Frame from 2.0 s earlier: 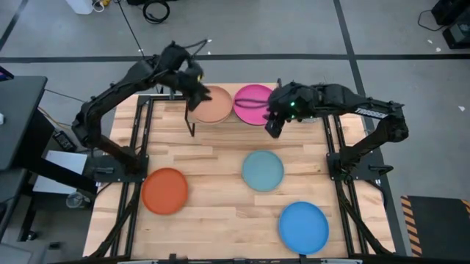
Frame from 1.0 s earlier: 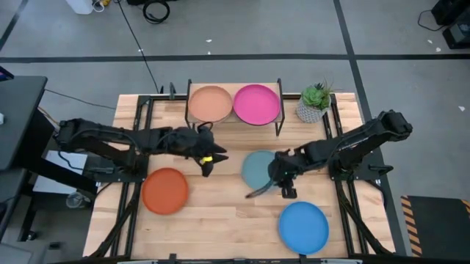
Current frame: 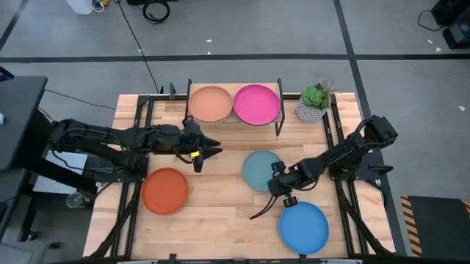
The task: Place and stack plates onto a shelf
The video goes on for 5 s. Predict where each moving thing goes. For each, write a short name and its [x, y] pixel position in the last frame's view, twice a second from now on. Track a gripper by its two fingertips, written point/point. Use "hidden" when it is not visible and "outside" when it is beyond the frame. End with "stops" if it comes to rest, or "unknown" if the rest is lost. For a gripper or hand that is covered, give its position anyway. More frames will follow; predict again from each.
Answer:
teal plate: [263, 170] [255, 174] [232, 141] [216, 108] [212, 102] stops
robot's left gripper: [221, 144]/[223, 149] [215, 127]/[217, 133] [198, 90]/[200, 95] [195, 88]/[196, 94] [194, 95]/[196, 101] [191, 92]/[195, 98] [187, 99]/[191, 105] [192, 99]/[196, 105] stops
robot's right gripper: [275, 189]/[274, 187] [268, 192]/[268, 191] [245, 166]/[245, 165] [227, 133]/[227, 132] [216, 121]/[216, 120] [217, 119]/[216, 114] [232, 112]/[232, 106] [265, 161]/[263, 156] [290, 192]/[289, 187] [294, 206]/[293, 200] [298, 208]/[295, 201]

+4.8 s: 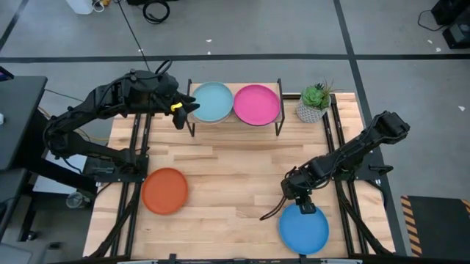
blue plate: [303, 228] [303, 228] [297, 221] [260, 152] [258, 103] stops
robot's left gripper: [196, 99]/[200, 105] [196, 99]/[200, 105] [196, 99]/[200, 105] [196, 99]/[199, 105] [196, 99]/[199, 105] [193, 103]/[197, 109] [195, 137]/[196, 144] [188, 165]/[188, 171] [187, 167]/[187, 173] [182, 184]/[184, 189] [174, 198]/[175, 204]
robot's right gripper: [297, 206]/[295, 199] [298, 207]/[297, 203] [293, 197]/[293, 196] [269, 131]/[269, 131] [275, 93]/[276, 92] [273, 95]/[275, 94] [280, 87]/[282, 85] [270, 96]/[272, 94] [261, 109]/[262, 106] stops

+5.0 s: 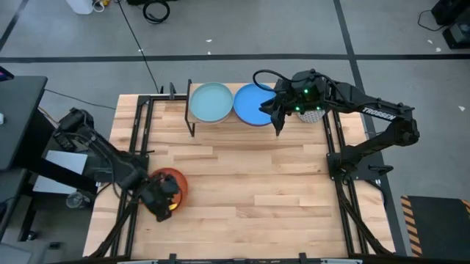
orange plate: [164, 191] [164, 191] [166, 190] [173, 188] [204, 180] [223, 173] [237, 144] [254, 103] [258, 71] [257, 95] [261, 103]
robot's left gripper: [174, 198]/[175, 204] [174, 207]/[175, 214] [171, 211]/[172, 213] [175, 212]/[175, 212] [198, 201]/[198, 202] [210, 189]/[210, 190] [220, 165]/[219, 165] [237, 118]/[237, 119] [254, 94]/[254, 94] [249, 113]/[249, 113] [248, 121]/[248, 122]
robot's right gripper: [259, 109]/[261, 106] [258, 114]/[260, 110] [258, 114]/[260, 110] [257, 112]/[259, 109] [257, 112]/[258, 108] [258, 113]/[259, 110] [262, 110]/[264, 107] [285, 80]/[288, 77] [292, 71]/[295, 68] stops

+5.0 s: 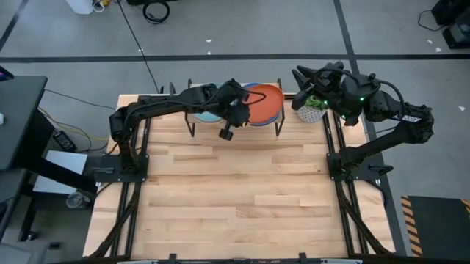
robot's left gripper: [248, 121]/[248, 122] [248, 115]/[246, 120] [246, 121]/[244, 128] [252, 136]/[251, 142] [252, 126]/[252, 133] [253, 125]/[253, 132] [227, 136]/[227, 142] [210, 140]/[210, 147] [211, 130]/[212, 136] [210, 121]/[212, 128] [211, 129]/[213, 133]
robot's right gripper: [293, 71]/[297, 67] [279, 78]/[283, 75] [276, 82]/[280, 79] [275, 83]/[279, 80] [275, 83]/[279, 80] [275, 83]/[279, 80] [275, 83]/[279, 80] [275, 84]/[279, 80] [275, 84]/[279, 80] [275, 83]/[279, 80] [285, 93]/[288, 91]

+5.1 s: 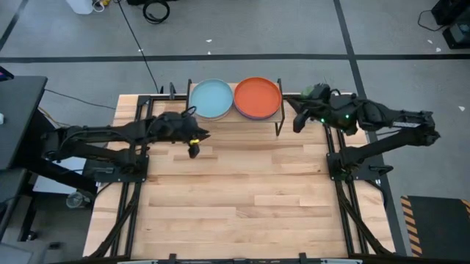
robot's left gripper: [210, 132]/[211, 135] [200, 139]/[200, 139] [193, 142]/[193, 143] [191, 143]/[191, 143] [190, 148]/[190, 149] stops
robot's right gripper: [286, 98]/[288, 96] [291, 115]/[291, 115] [288, 137]/[288, 137] [289, 144]/[289, 144] [288, 147]/[289, 146] stops

